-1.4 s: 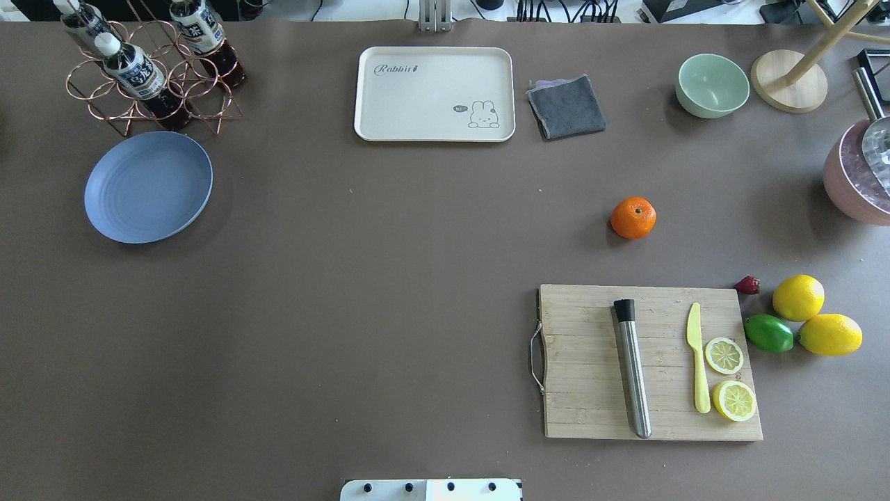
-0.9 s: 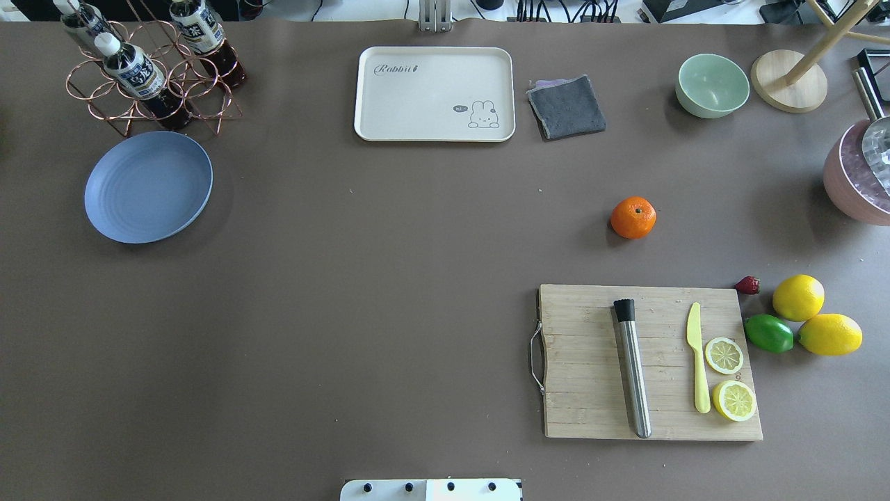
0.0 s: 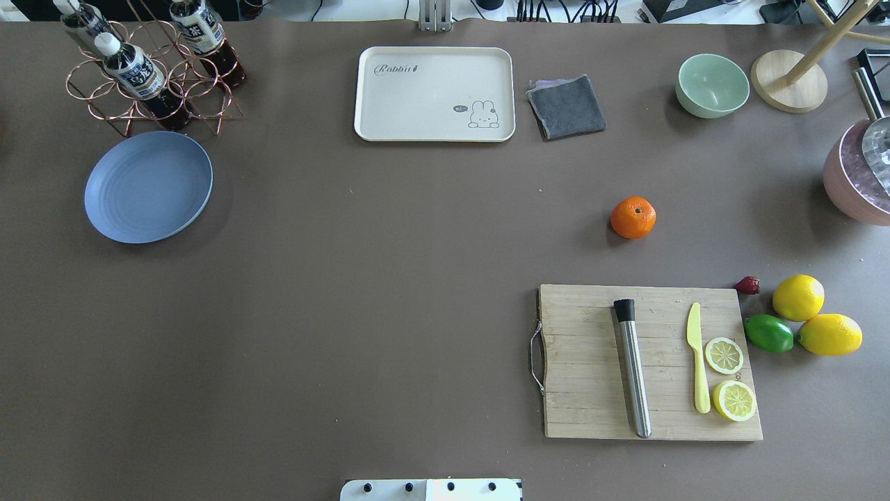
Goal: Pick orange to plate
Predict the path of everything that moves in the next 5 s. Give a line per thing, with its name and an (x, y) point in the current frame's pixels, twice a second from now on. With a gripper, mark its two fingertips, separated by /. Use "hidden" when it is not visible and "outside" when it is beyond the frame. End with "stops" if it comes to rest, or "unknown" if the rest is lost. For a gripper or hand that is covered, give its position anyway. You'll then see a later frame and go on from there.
robot's right gripper: outside outside outside outside outside outside outside outside (748, 157)/(802, 161) (650, 209)/(701, 212) (617, 213)/(667, 215)

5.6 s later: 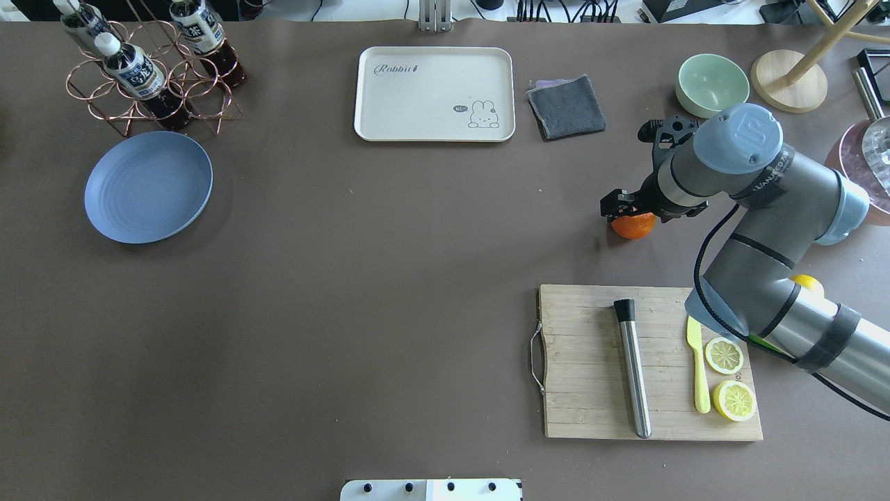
orange: (633, 217) (628, 217) (617, 196) (594, 166) (574, 168) (552, 174) (549, 180) stops
blue plate: (149, 186) (149, 186) (149, 186) (149, 186) (149, 186) (149, 186) (149, 186) (151, 190) (154, 195) (163, 189) (194, 176)
robot's left gripper: outside outside outside outside outside (1, 180)/(45, 182) (60, 185)/(102, 189) (72, 189)/(112, 194) (95, 195)/(112, 198) (98, 182)/(100, 182) (125, 164)/(127, 164)
robot's right gripper: (608, 219)/(657, 219) (602, 220)/(649, 220) (596, 197)/(634, 201) (571, 163)/(611, 168) (551, 167)/(594, 172) (528, 173)/(572, 179) (524, 177)/(568, 183) stops

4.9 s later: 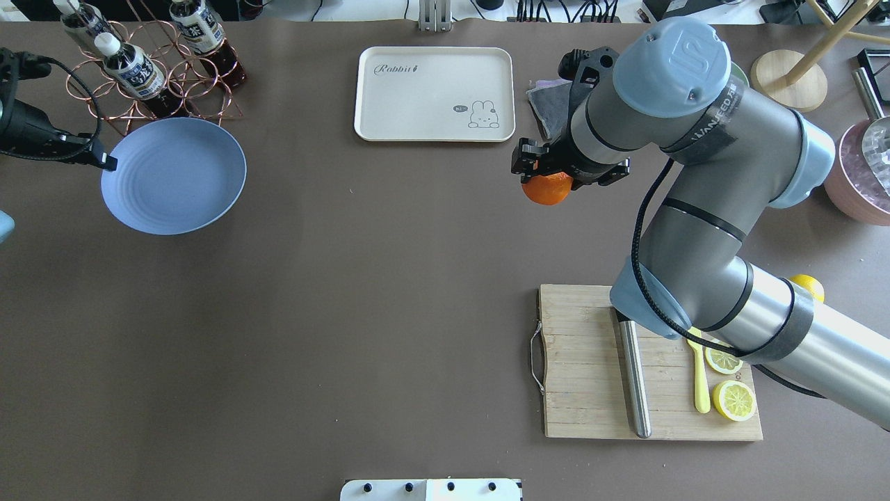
orange: (547, 181) (545, 180) (545, 180) (542, 185) (518, 210) (474, 234) (445, 252) stops
blue plate: (174, 175) (253, 187) (393, 247) (438, 270) stops
robot's left gripper: (112, 168)/(114, 168) (195, 191)/(196, 191) (347, 263)/(349, 262) (374, 279)/(376, 278) (361, 261)/(387, 253) (311, 230)/(357, 210) (249, 211)/(295, 193) (237, 209)/(283, 193) (229, 201)/(275, 185) (139, 170)/(186, 164) outside/(7, 161)
robot's right gripper: (524, 179)/(568, 185) (522, 177)/(567, 183) (522, 176)/(567, 183) (520, 182)/(564, 187) (498, 207)/(542, 210) (450, 237)/(493, 237) (419, 256)/(460, 256) (415, 261)/(461, 260) (414, 245)/(467, 245) (428, 202)/(482, 206) (501, 187)/(554, 189)

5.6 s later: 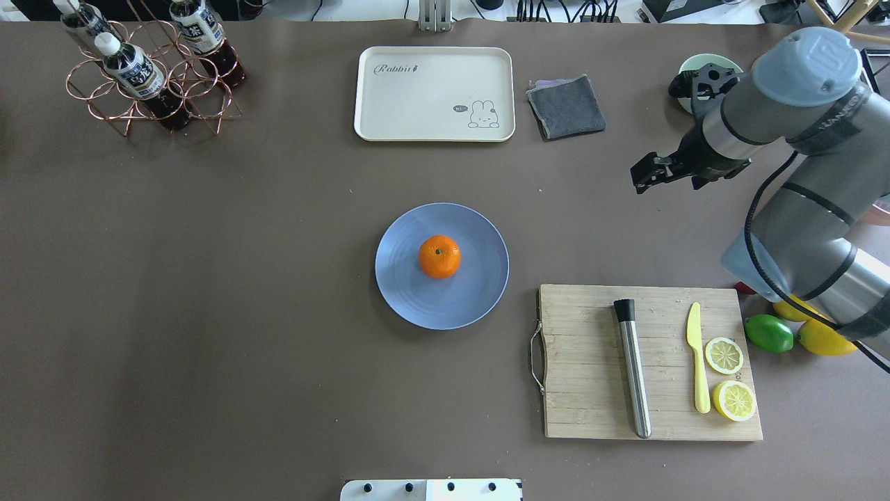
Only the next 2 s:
robot's right gripper: (637, 190)/(689, 186) (782, 179)/(833, 174) outside outside outside

